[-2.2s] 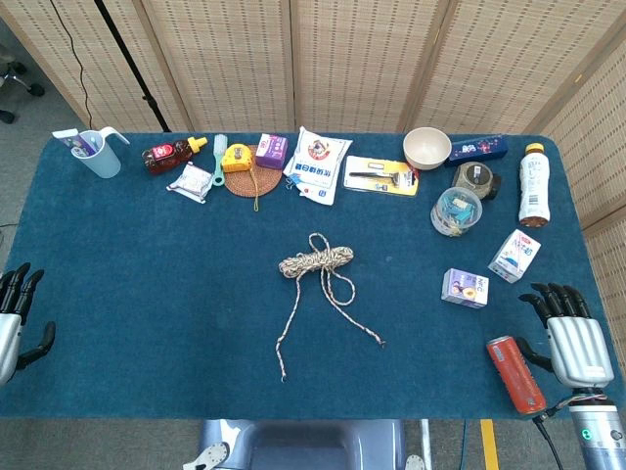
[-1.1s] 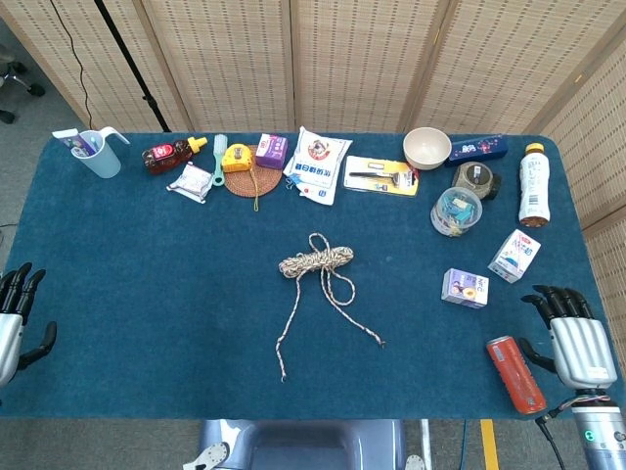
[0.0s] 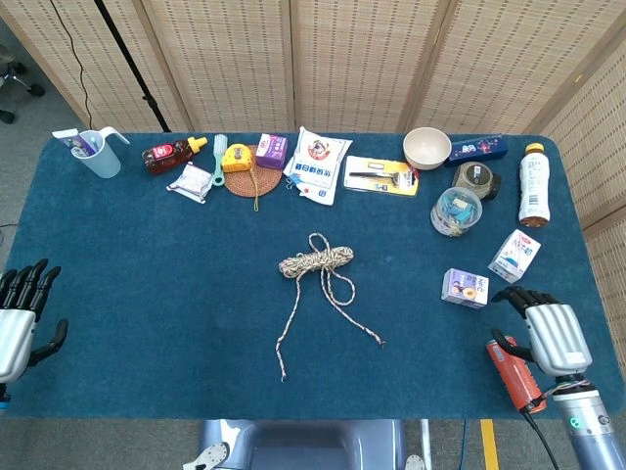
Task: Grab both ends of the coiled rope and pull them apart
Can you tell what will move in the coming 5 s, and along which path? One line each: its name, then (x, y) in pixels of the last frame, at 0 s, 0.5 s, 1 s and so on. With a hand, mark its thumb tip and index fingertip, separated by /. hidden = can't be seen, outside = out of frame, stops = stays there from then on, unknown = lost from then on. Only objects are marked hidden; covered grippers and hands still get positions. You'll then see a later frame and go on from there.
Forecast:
left robot hand: (64, 320)/(60, 268) (67, 314)/(65, 262) (70, 306)/(67, 254) (68, 298)/(64, 246) (61, 293)/(56, 240) (55, 292)/(48, 239) (51, 293)/(44, 240) (49, 294)/(42, 241) (54, 294)/(48, 241) stops
right robot hand: (493, 331)/(492, 300) (451, 322)/(447, 296) (403, 324)/(398, 299) (371, 329)/(363, 306) (365, 334)/(354, 312) (369, 337)/(359, 316) (372, 337)/(364, 318) (375, 337)/(368, 318) (386, 323)/(379, 304) (392, 314)/(385, 297) (390, 313)/(386, 301)

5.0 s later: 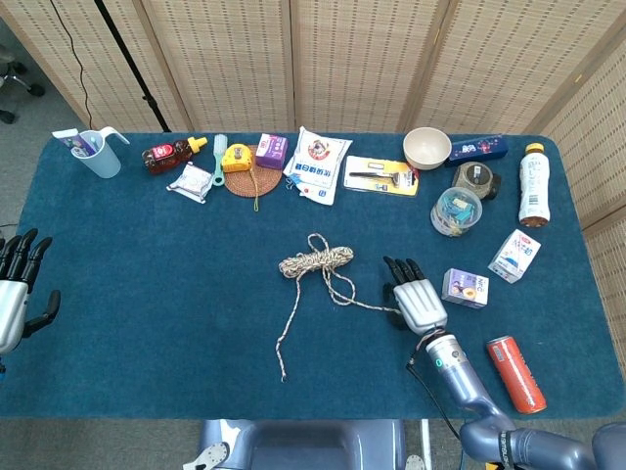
left robot hand: (57, 291)/(51, 239) (59, 290)/(54, 237) (61, 289)/(56, 237) (61, 290)/(56, 237) (62, 290)/(57, 238) (73, 292)/(77, 249) (133, 309)/(153, 277) (191, 333)/(220, 310) (221, 346)/(251, 328) (245, 353)/(271, 340) (263, 353)/(282, 347)

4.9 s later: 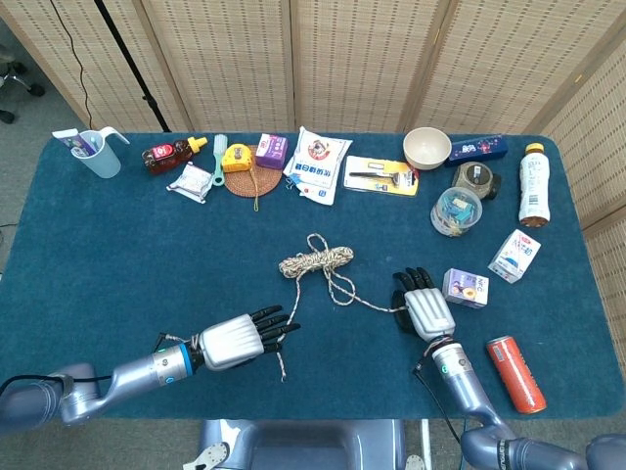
left robot hand: (260, 353)/(281, 347) (273, 353)/(287, 350) (278, 353)/(289, 351) (280, 352)/(290, 351) (281, 352)/(289, 352) (281, 352)/(288, 351) (281, 351)/(286, 350) (280, 350)/(285, 349) (279, 348)/(283, 347) (273, 346)/(278, 345) (252, 334)/(257, 332)
right robot hand: (397, 312)/(395, 306) (399, 312)/(397, 306) (401, 312)/(399, 306) (402, 311)/(400, 305) (403, 311)/(401, 305) (403, 311)/(401, 305) (403, 311)/(401, 305) (403, 311)/(401, 305) (403, 311)/(401, 305) (403, 309)/(401, 303) (406, 301)/(405, 296)

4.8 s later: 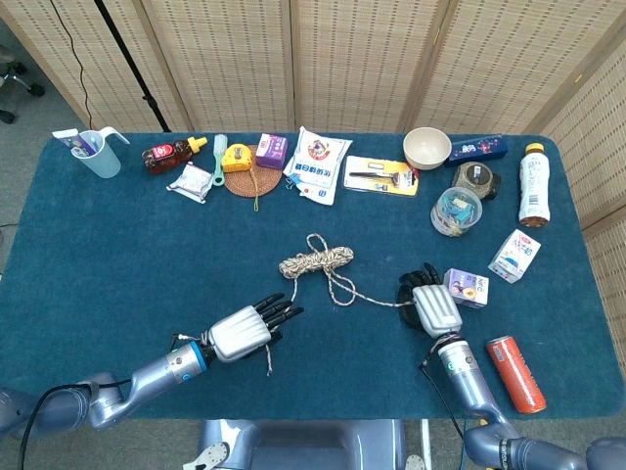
coiled speckled rope: (321, 274) (318, 275) (309, 284) (301, 286) (300, 273) (295, 273) (292, 264) (292, 269) (291, 274) (291, 277) (290, 280)
left robot hand: (267, 343)/(272, 342) (230, 321)/(236, 318) (188, 302)/(193, 297) (148, 285)/(152, 279) (108, 272)/(111, 266) (77, 267)/(80, 262) (54, 265)/(57, 259) (40, 264)/(43, 258) (58, 259)/(62, 255) (117, 258)/(122, 253) (183, 266)/(188, 261)
right robot hand: (402, 306)/(400, 301) (413, 294)/(411, 288) (424, 285)/(422, 279) (438, 278)/(436, 272) (457, 271)/(456, 265) (469, 267)/(468, 261) (485, 266)/(484, 260) (494, 265)/(493, 259) (475, 267)/(474, 261) (421, 272)/(419, 266) (383, 284)/(381, 278)

